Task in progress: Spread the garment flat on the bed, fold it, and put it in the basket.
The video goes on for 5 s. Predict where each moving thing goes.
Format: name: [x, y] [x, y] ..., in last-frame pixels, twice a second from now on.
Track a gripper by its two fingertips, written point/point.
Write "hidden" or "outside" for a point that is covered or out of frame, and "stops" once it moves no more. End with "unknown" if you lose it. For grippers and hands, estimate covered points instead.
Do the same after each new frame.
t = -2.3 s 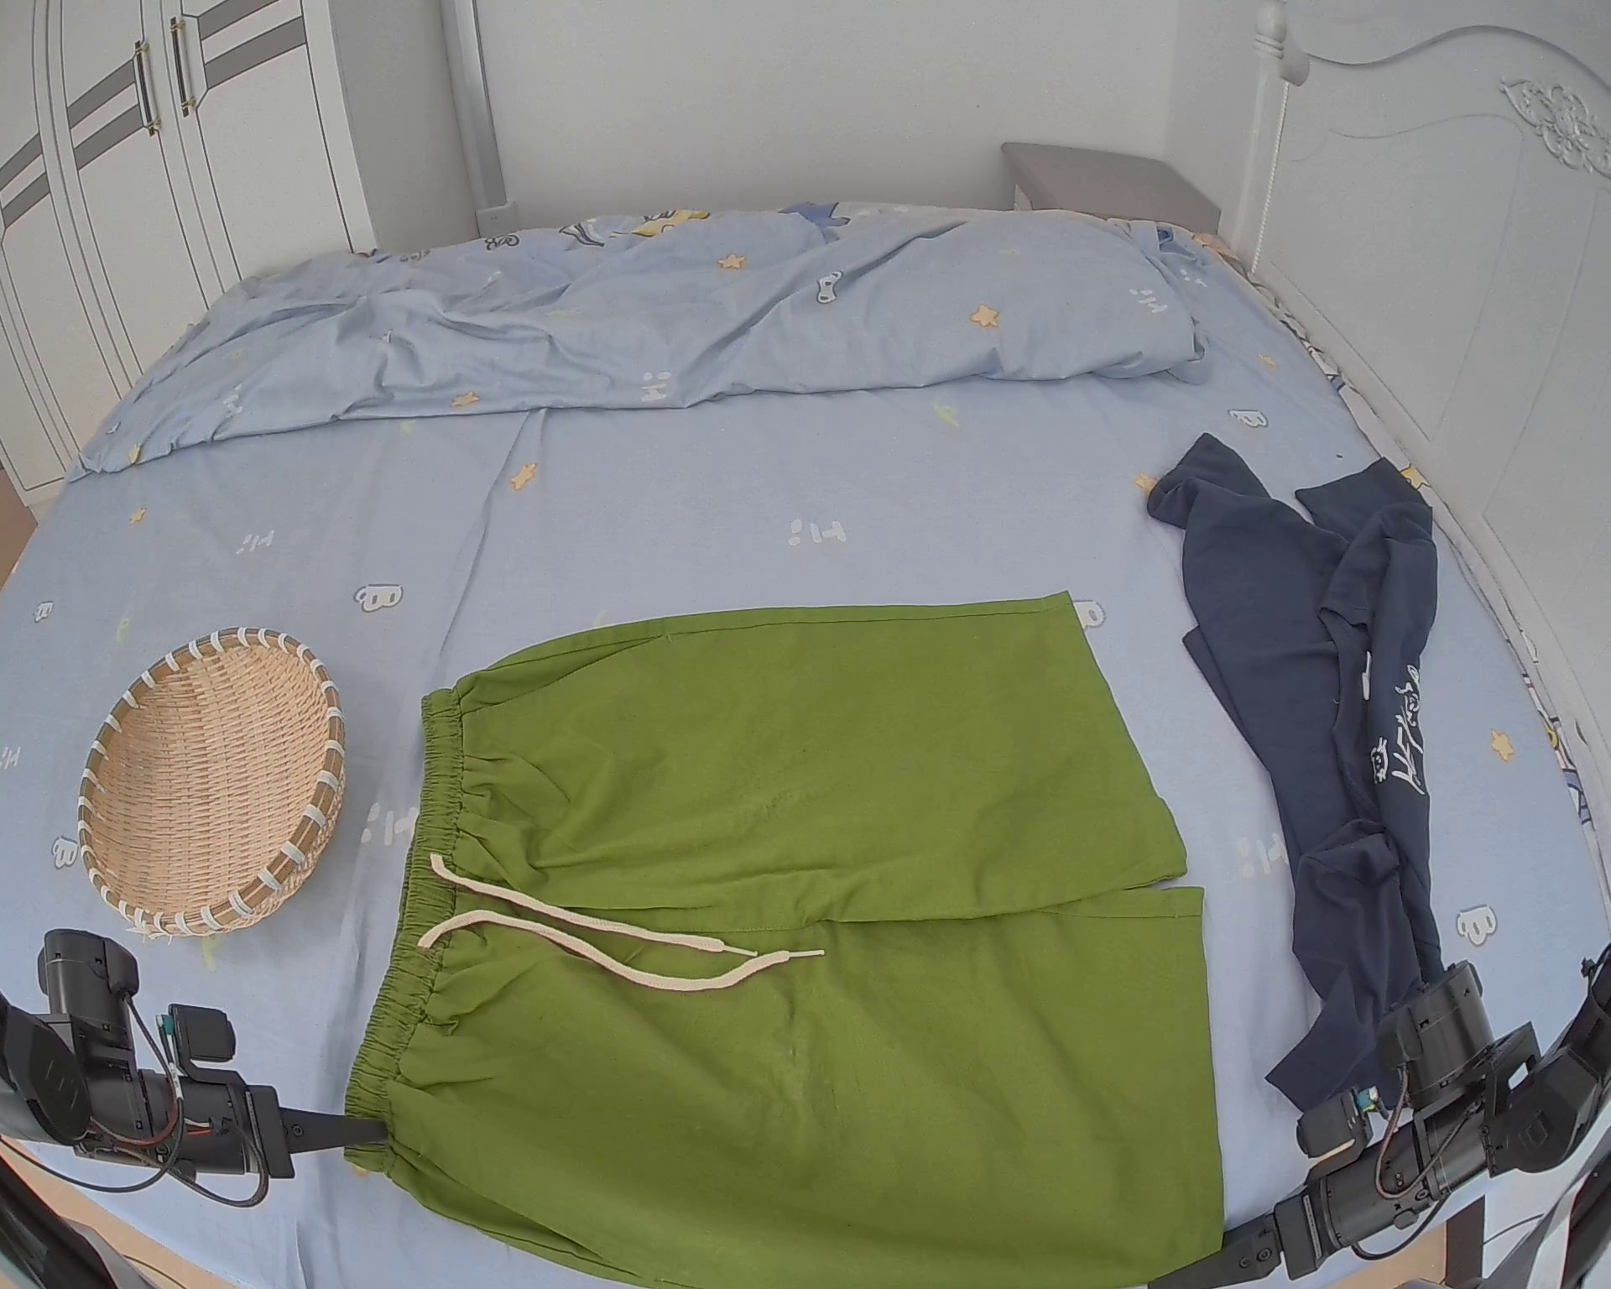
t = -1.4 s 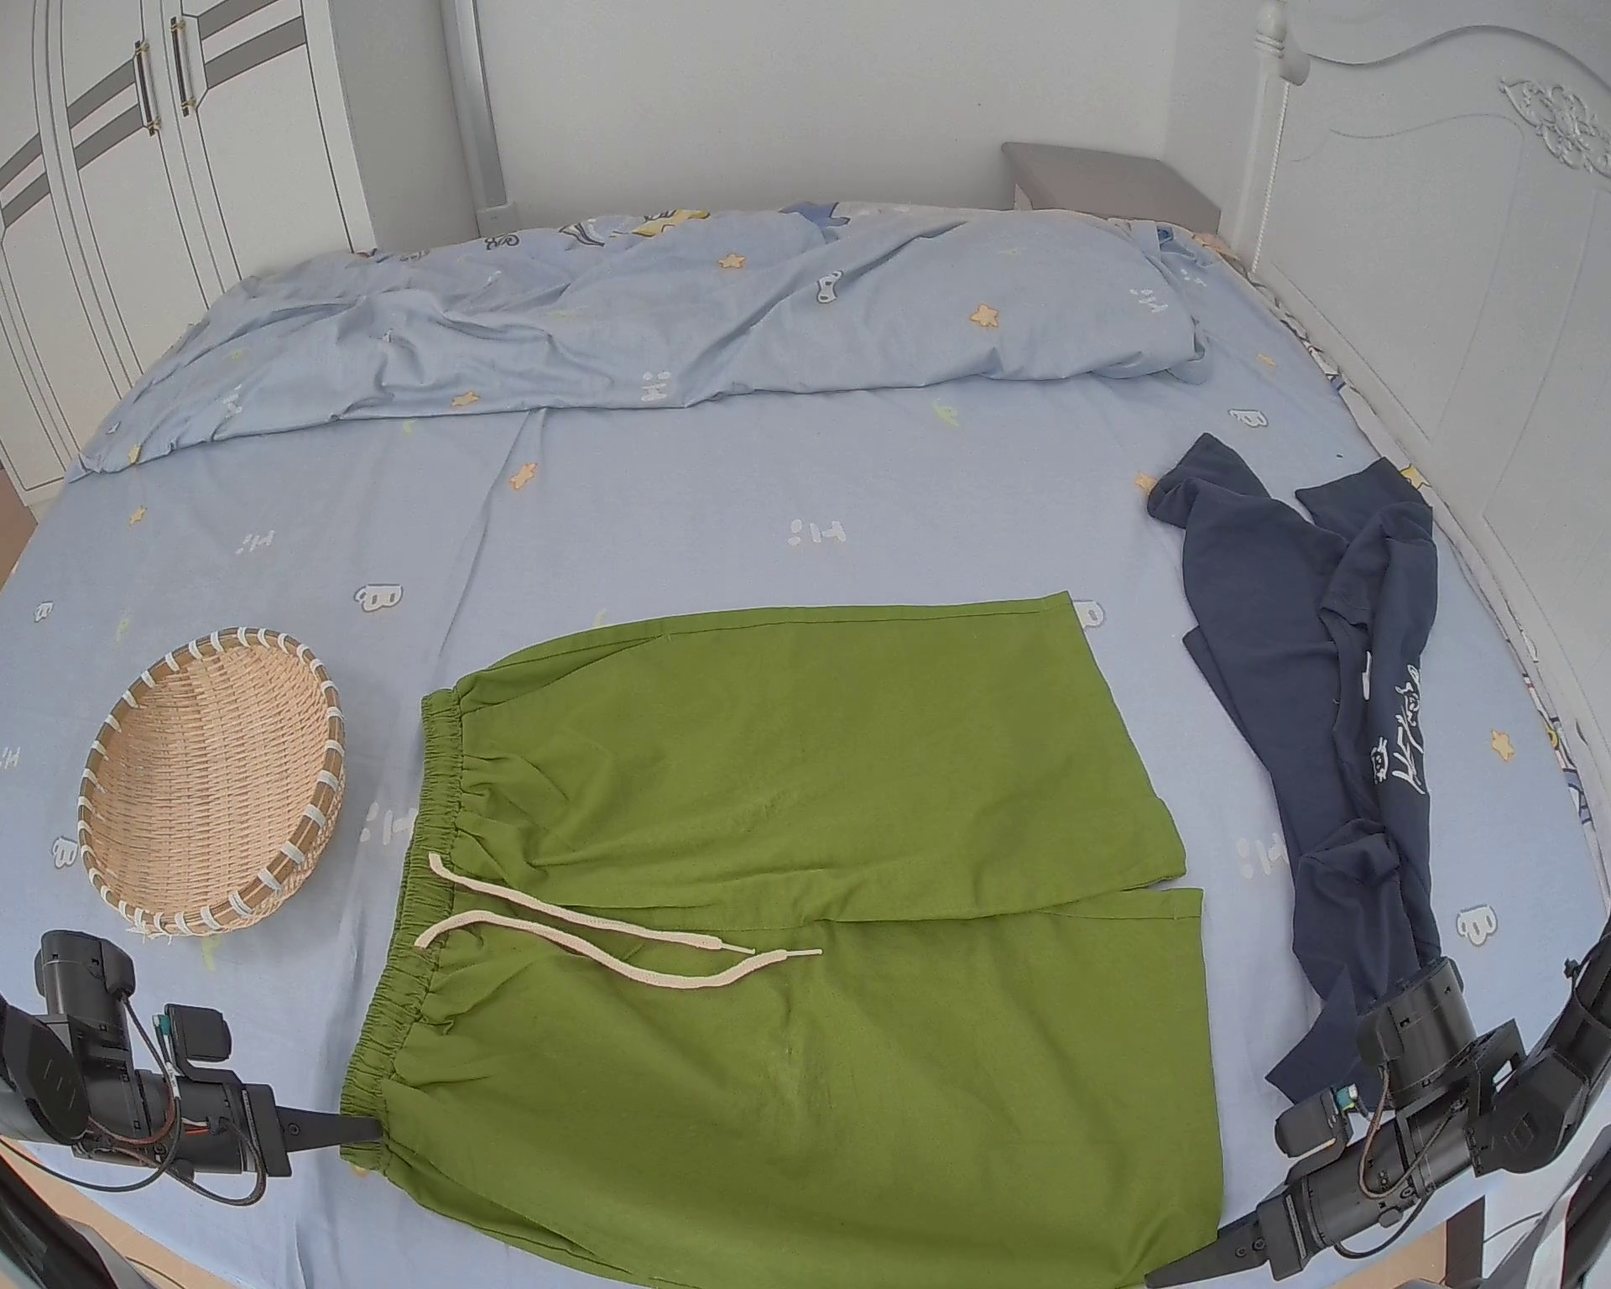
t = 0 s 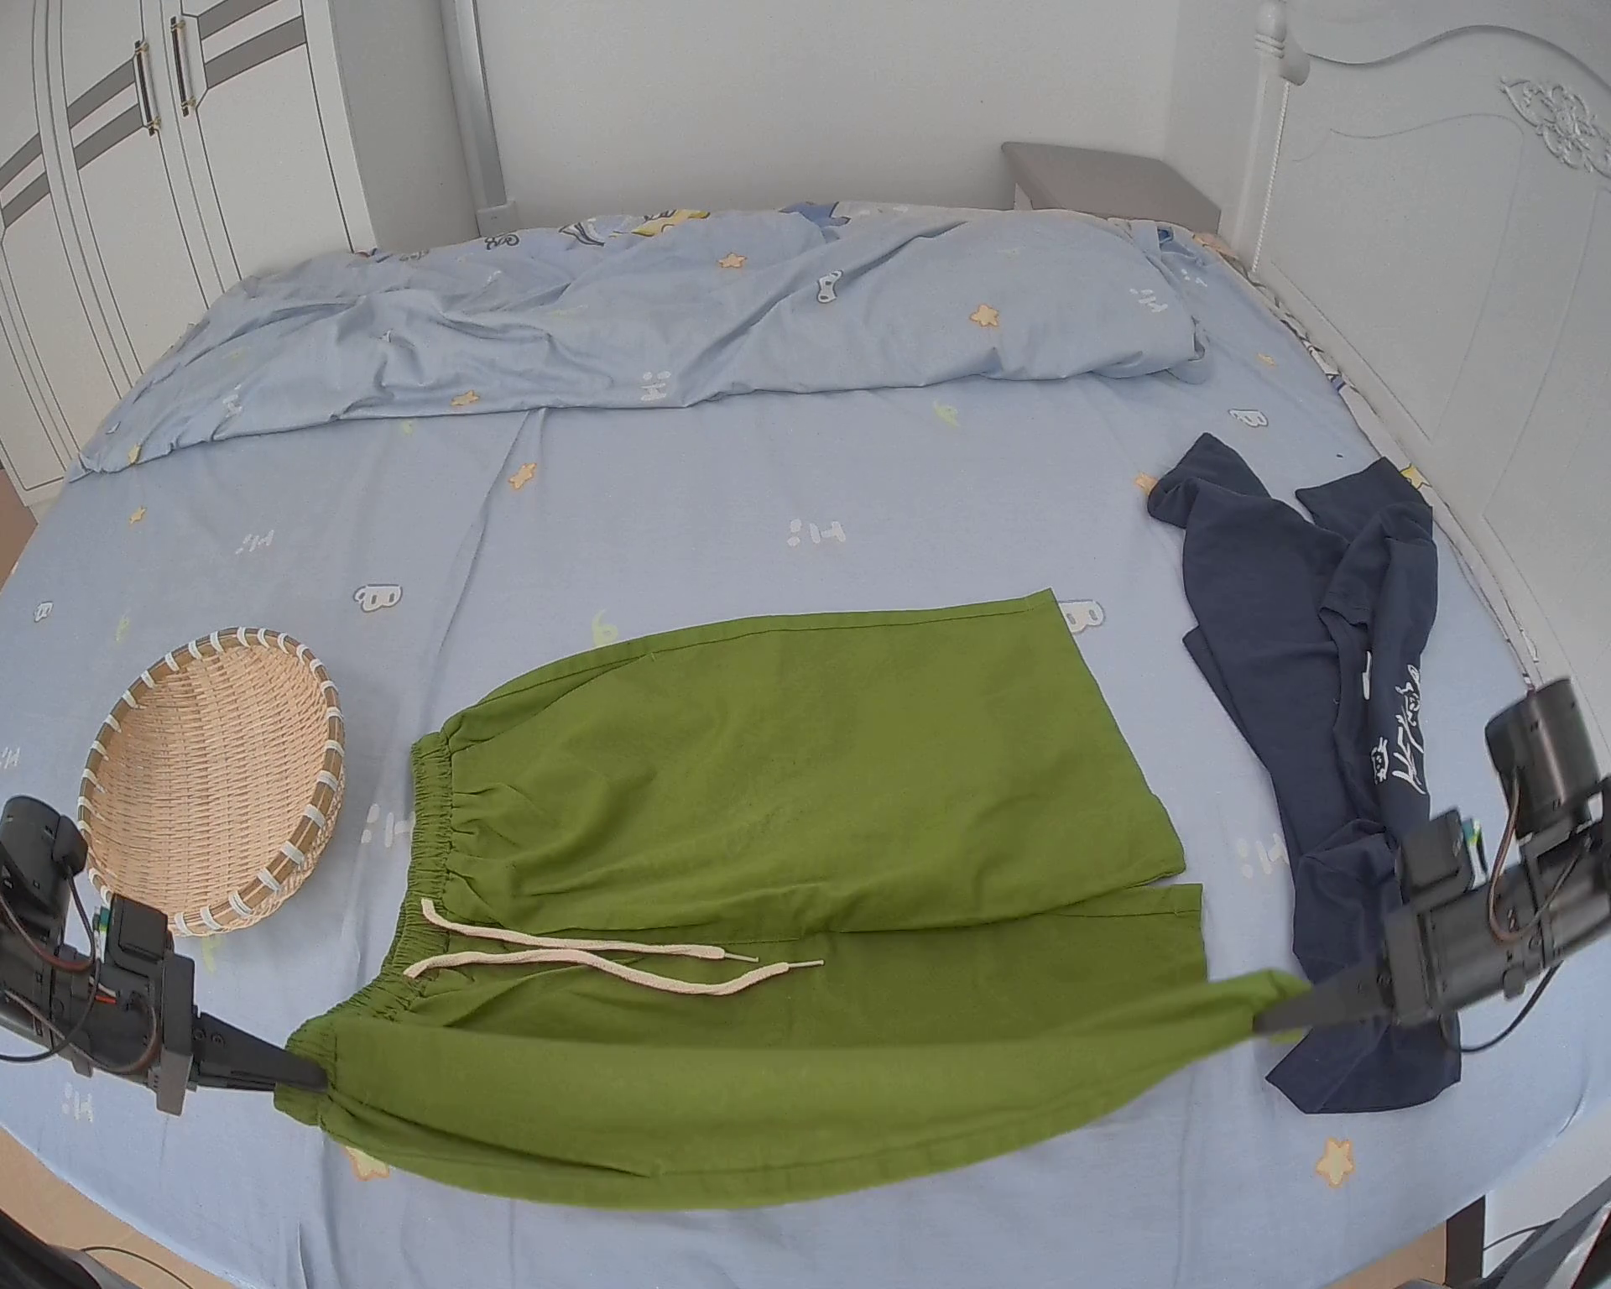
green shorts: [796, 911] [814, 830] [823, 768] [808, 763] [796, 786] stops
robot's left gripper: [311, 1073]/[314, 1068] [317, 845]/[321, 836] [355, 761]/[359, 752] [361, 741]/[366, 732] [373, 748]/[377, 739] [374, 748]/[378, 739] [366, 755]/[379, 727] [359, 782]/[405, 684] [407, 762]/[458, 661] [478, 717]/[554, 638] [456, 722]/[528, 637]
robot's right gripper: [1251, 1031]/[1257, 1031] [1290, 670]/[1295, 675] [1224, 553]/[1230, 560] [1166, 547]/[1173, 554] [1129, 612]/[1136, 617] [1114, 612]/[1121, 617] [1101, 588]/[1120, 602] [1081, 565]/[1144, 613] [1110, 626]/[1168, 670] [1160, 647]/[1200, 692] [1165, 660]/[1204, 705]

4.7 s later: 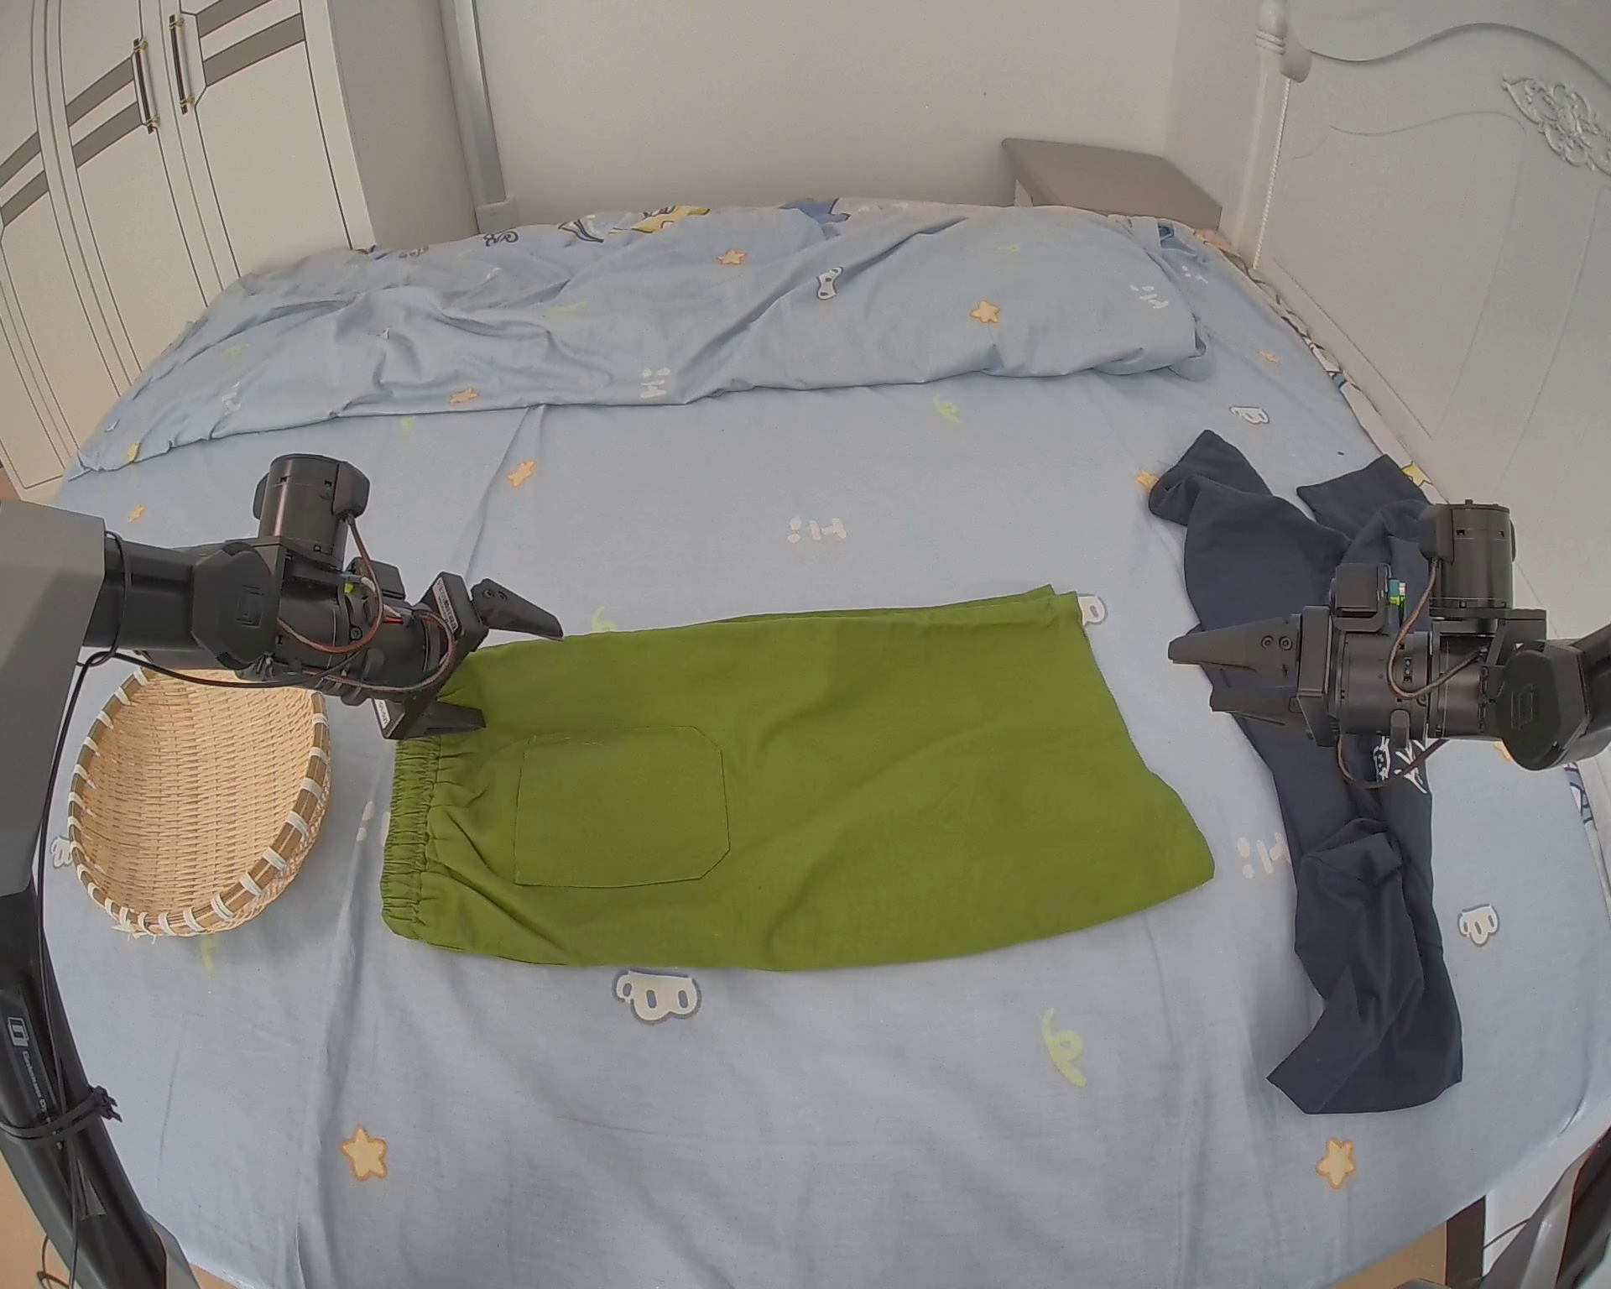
robot's left gripper: [476, 709]/[547, 625] [440, 755]/[513, 677] [387, 812]/[453, 757] [393, 843]/[460, 799] [409, 850]/[475, 809] [441, 844]/[506, 803] [476, 822]/[484, 814] [461, 804]/[470, 796] [452, 794]/[461, 786] stops
robot's right gripper: [1165, 655]/[1205, 701] [1164, 661]/[1203, 705] [1152, 669]/[1192, 712] [1147, 674]/[1187, 716] [1145, 676]/[1185, 717] [1140, 679]/[1181, 719] [1147, 672]/[1192, 716] [1142, 708]/[1203, 738] [1086, 773]/[1148, 798] [1046, 812]/[1102, 837] [1101, 813]/[1106, 816]

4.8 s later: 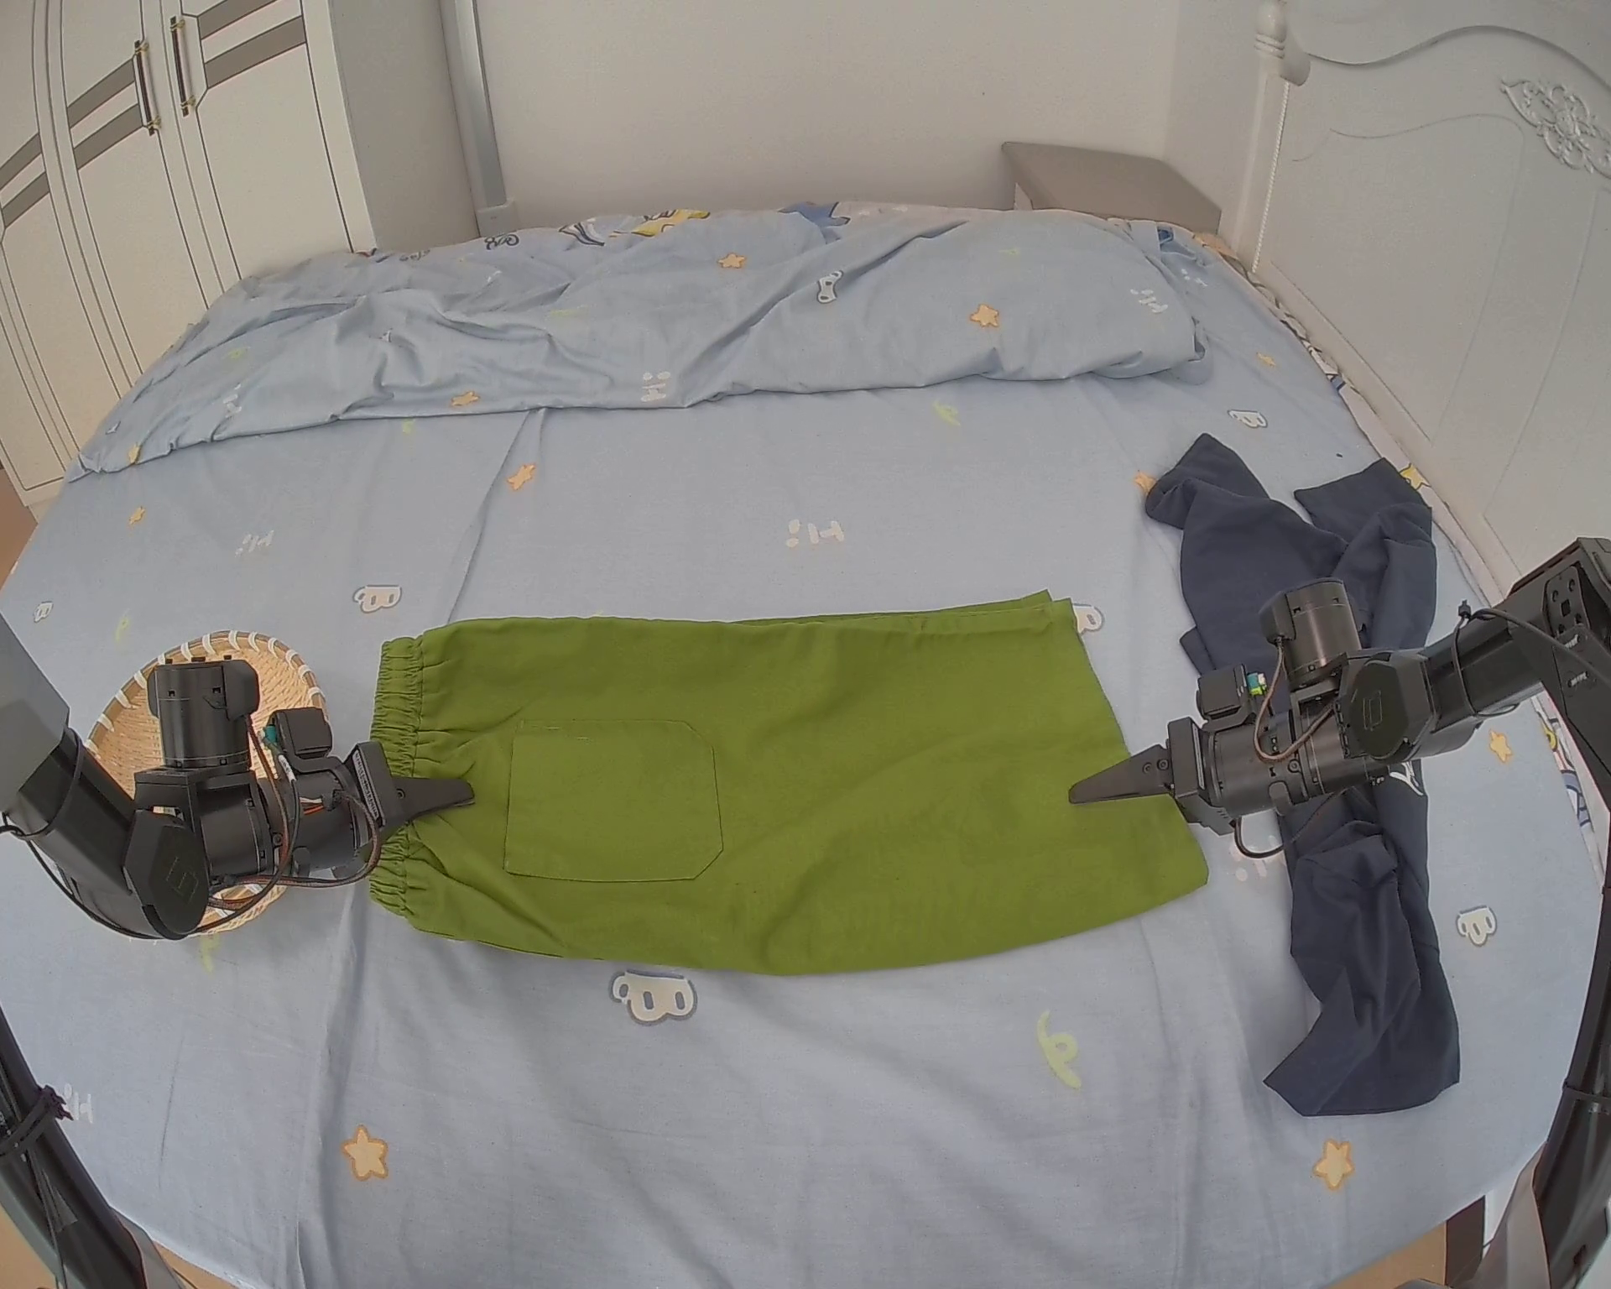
green shorts: [778, 786] [780, 788] [787, 892] [793, 996] [786, 1072] [753, 1094] [681, 1084] [644, 1075] [670, 1077] [730, 1070] [792, 1081]
robot's left gripper: [450, 790]/[459, 782] [452, 796]/[460, 787] [443, 834]/[452, 824] [408, 946]/[418, 939] [393, 1098]/[404, 1095] [378, 1097]/[389, 1095] [291, 1032]/[303, 1029] [243, 971]/[256, 969] [340, 960]/[358, 962] [534, 963]/[561, 970] [761, 1016]/[794, 1023]
robot's right gripper: [1068, 810]/[1106, 831] [1108, 807]/[1112, 810] [1149, 797]/[1153, 800] [1188, 970]/[1192, 971] [1174, 1111]/[1178, 1110] [1138, 1122]/[1185, 1108] [1155, 941]/[1212, 945] [1177, 869]/[1232, 879] [1182, 861]/[1237, 872] [1178, 870]/[1233, 879] [1181, 875]/[1236, 884]

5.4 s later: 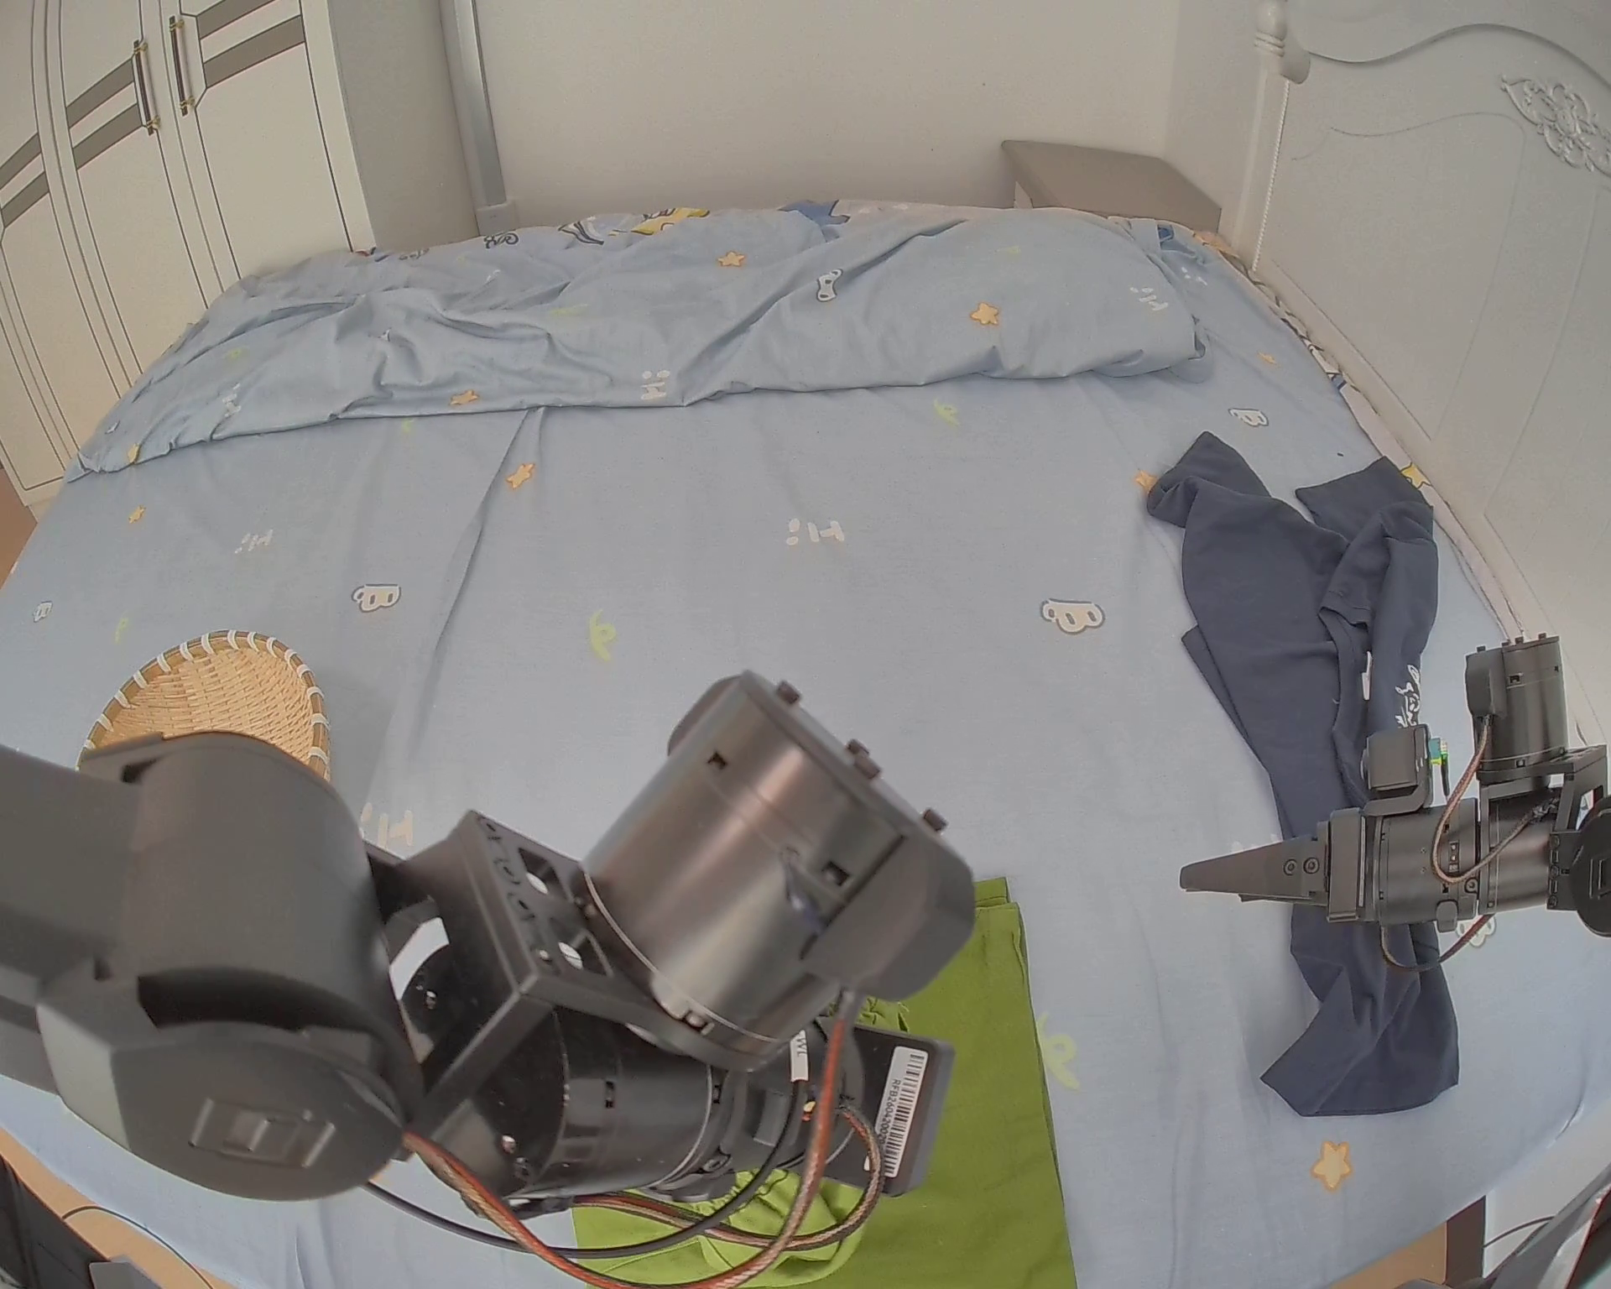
green shorts: [821, 1093] [827, 1093] [833, 1093] [833, 1093] [833, 1093] [833, 1093] [836, 1093] [843, 1095] [802, 1081] [700, 996] [583, 887]
robot's left gripper: [862, 1061]/[894, 1068] [832, 1055]/[1020, 1096] [827, 932]/[1023, 917] [602, 953]/[718, 919] [561, 1057]/[659, 1052] [635, 1076]/[731, 1083] [667, 1095]/[764, 1100] [726, 1099]/[770, 1097] [727, 1092]/[737, 1090] [611, 962]/[623, 959] [540, 828]/[551, 823]
robot's right gripper: [1177, 881]/[1233, 889] [1177, 885]/[1232, 892] [1167, 899]/[1223, 900] [1098, 998]/[1150, 954] [925, 1116]/[987, 1038] [952, 1042]/[1019, 1003] [1005, 1032]/[1069, 1004] [1038, 1004]/[1098, 983] [1148, 814]/[1189, 840] [1243, 716]/[1277, 761] [1268, 696]/[1300, 744]

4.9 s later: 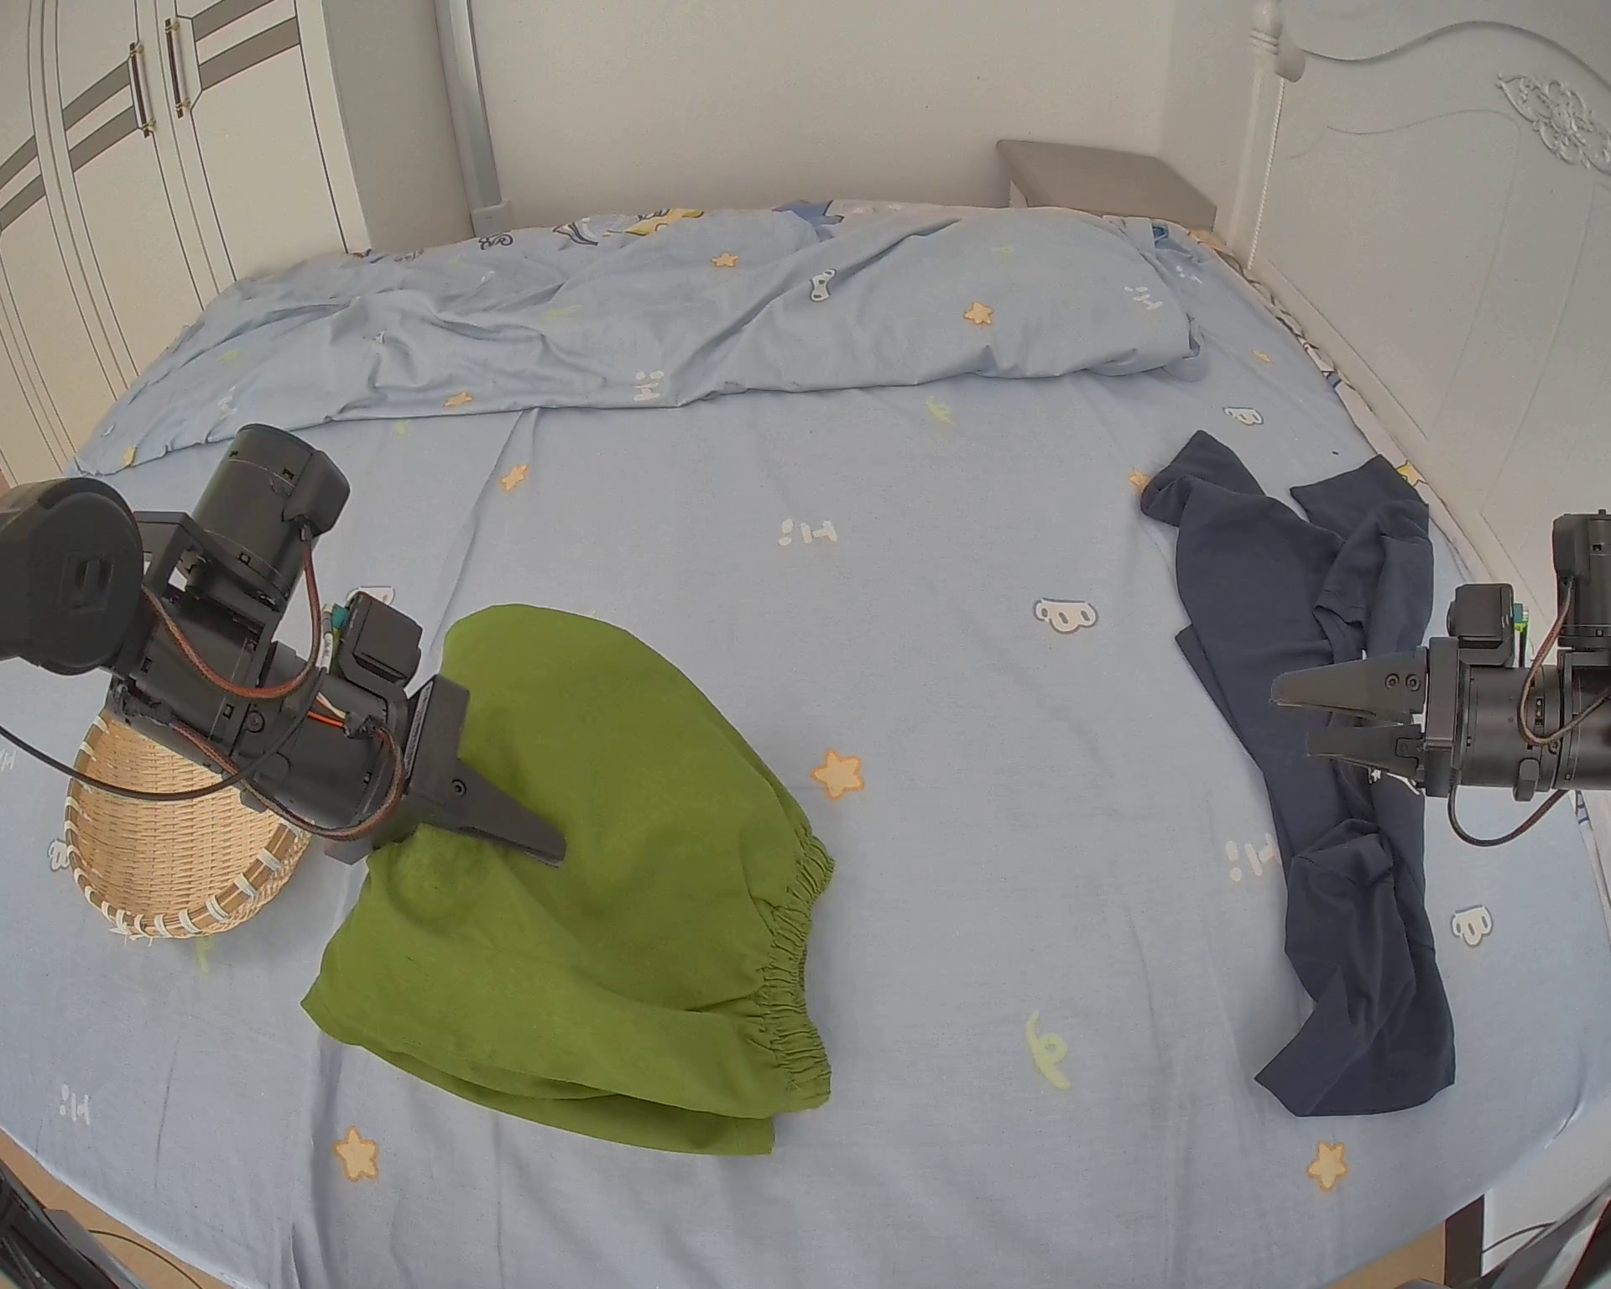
green shorts: [587, 891] [566, 869] [566, 871] [546, 854] [485, 796] [403, 717] [422, 785] [428, 805] stops
round wicker basket: [194, 783] [242, 796] [333, 814] [385, 827] stops
robot's left gripper: [545, 837]/[555, 833] [534, 815]/[544, 810] [541, 826]/[551, 821] [522, 828]/[532, 826] [482, 719]/[491, 720] [326, 613]/[333, 611] [337, 754]/[343, 751] [333, 795]/[340, 789] [272, 809]/[355, 752] [147, 797]/[226, 740] [106, 1074]/[173, 1112]
robot's right gripper: [1269, 695]/[1301, 743] [1270, 695]/[1302, 742] [1272, 692]/[1303, 739] [1272, 693]/[1303, 741] [1269, 693]/[1300, 741] [1272, 691]/[1302, 738] [1278, 687]/[1303, 735] [1277, 691]/[1302, 739] [1277, 694]/[1301, 741] [1307, 848]/[1327, 837] [1448, 1119]/[1443, 1026]

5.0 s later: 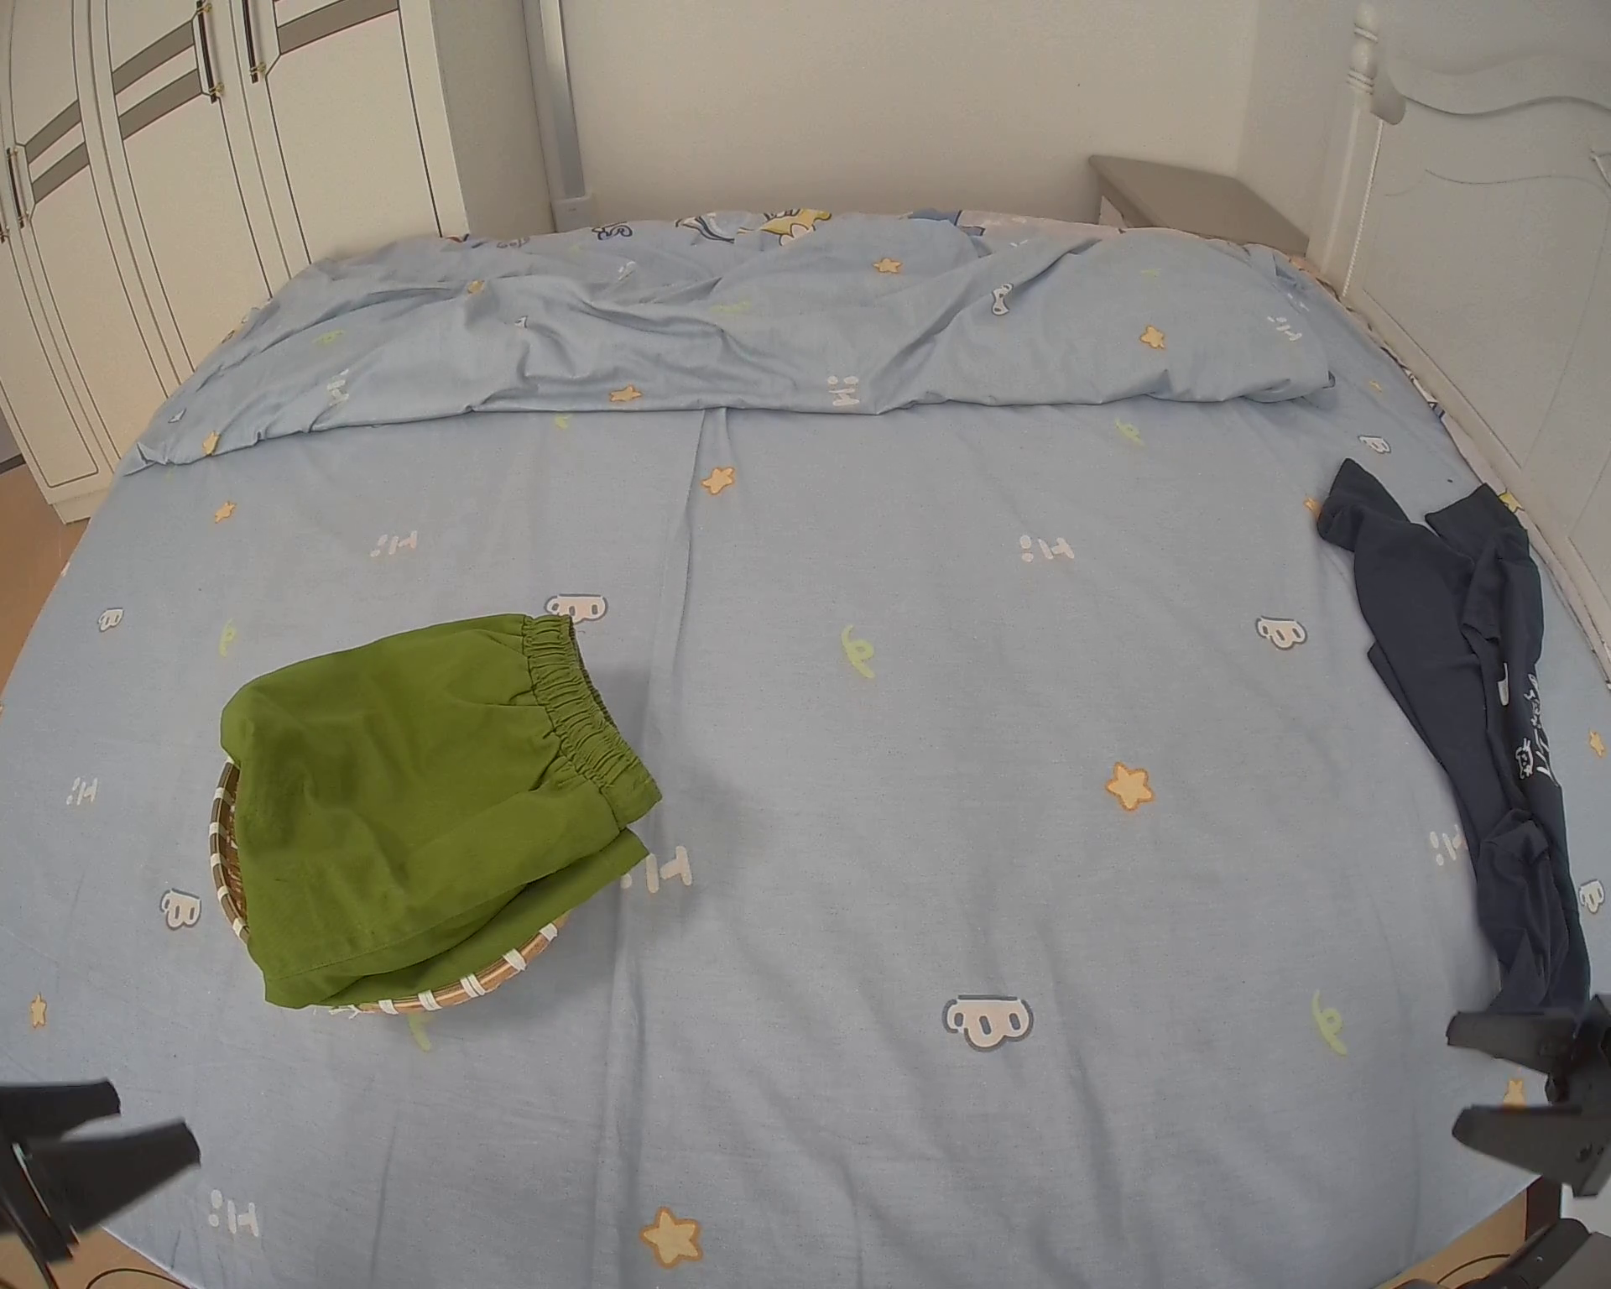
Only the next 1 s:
robot's left gripper: [106, 1074]/[173, 1112] [175, 1229]/outside [25, 1098]/[118, 1123]
robot's right gripper: [1448, 1119]/[1443, 1026] outside/[1457, 1170] [1514, 1096]/[1589, 1035]

